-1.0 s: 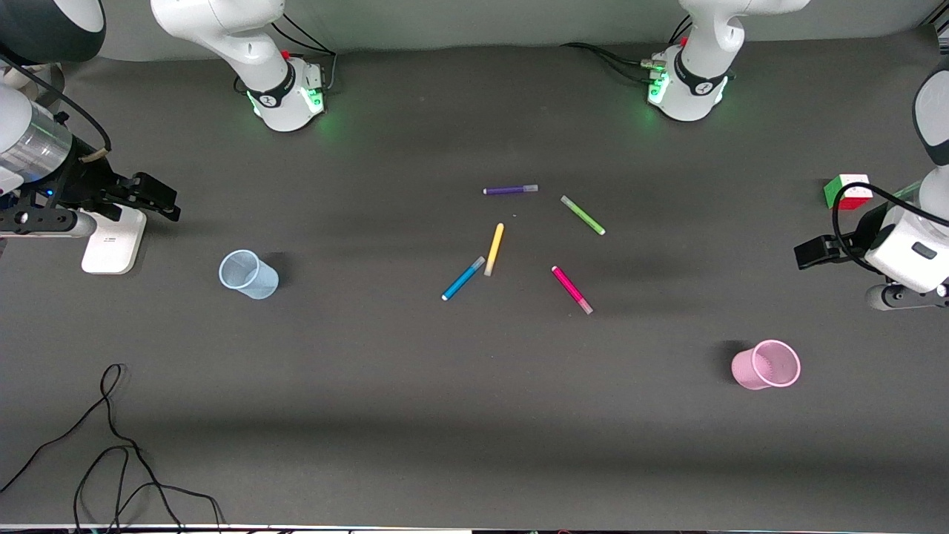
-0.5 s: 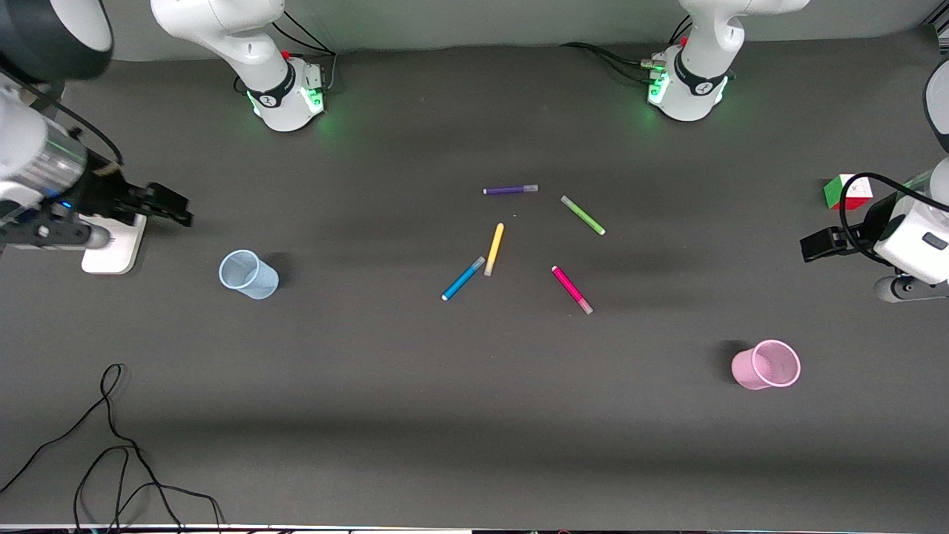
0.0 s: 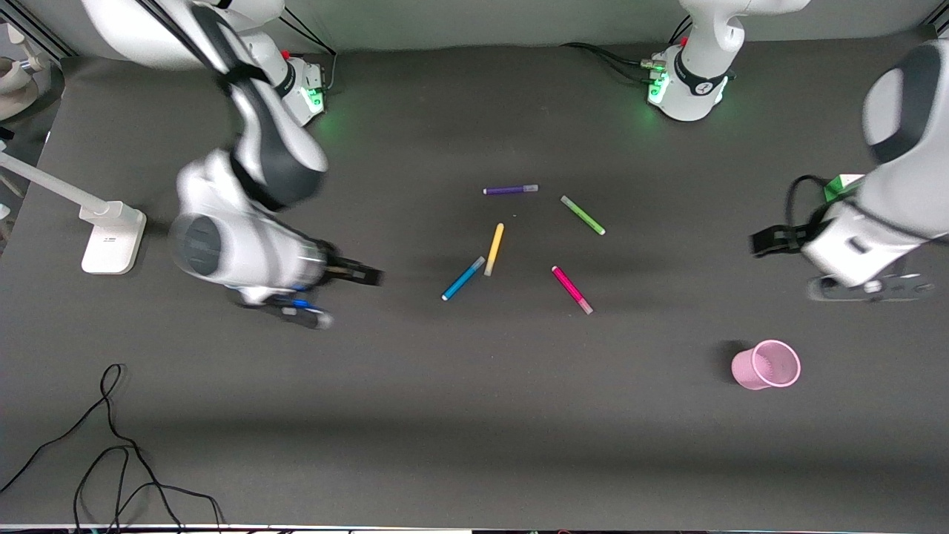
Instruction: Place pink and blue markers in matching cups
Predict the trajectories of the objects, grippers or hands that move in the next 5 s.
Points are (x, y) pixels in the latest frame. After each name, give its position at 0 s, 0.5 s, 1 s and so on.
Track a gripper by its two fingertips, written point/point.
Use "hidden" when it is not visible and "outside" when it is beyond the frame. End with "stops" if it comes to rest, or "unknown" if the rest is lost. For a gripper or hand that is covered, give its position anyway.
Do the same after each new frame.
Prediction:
blue marker: (463, 279) (463, 279) (463, 279) (463, 279) (461, 283) (404, 291) (298, 287) (229, 277) (219, 278) (226, 282) (229, 280)
pink marker: (572, 289) (572, 289) (572, 289) (572, 289) (572, 289) (572, 289) (572, 289) (573, 289) (582, 288) (630, 293) (709, 307)
robot's left gripper: (761, 253)/(822, 251) (655, 290)/(704, 284) (587, 316)/(623, 299) (571, 305)/(597, 288) (563, 296)/(581, 284) (569, 293)/(571, 291) (567, 294)/(575, 288) (562, 296)/(581, 283) (569, 293)/(575, 289) (640, 295)/(647, 290) (724, 312)/(730, 308)
robot's right gripper: (333, 262)/(373, 274) (429, 275)/(460, 297) (444, 277)/(468, 297) (447, 284)/(459, 296) (449, 289)/(454, 294) (400, 307)/(406, 311) (274, 306)/(282, 308) (210, 280)/(218, 279) (200, 296)/(209, 294) (212, 299)/(220, 299) (200, 294)/(234, 291)

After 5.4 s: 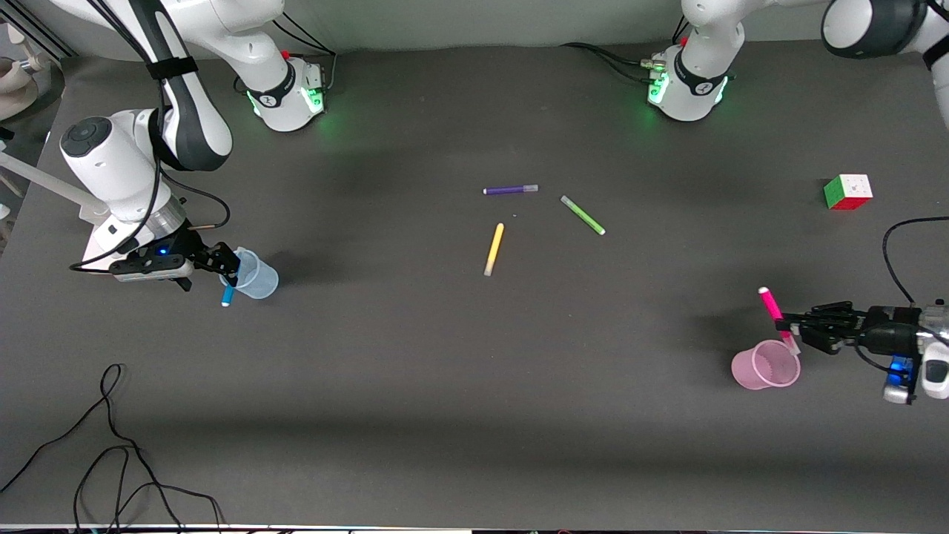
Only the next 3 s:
pink marker: (778, 320) (771, 329) (771, 335) (768, 345) (766, 353) (766, 360) (765, 366)
robot's left gripper: (777, 325)/(780, 320) (769, 332)/(770, 328) (770, 337)/(769, 334) (772, 339)/(771, 336) (781, 346)/(777, 333) (797, 345)/(796, 333) (801, 320)/(830, 317)
robot's right gripper: (190, 288)/(233, 284) (194, 287)/(236, 283) (155, 270)/(202, 264) (123, 232)/(176, 225) (117, 225)/(170, 218) (122, 222)/(175, 215) (123, 202)/(177, 196)

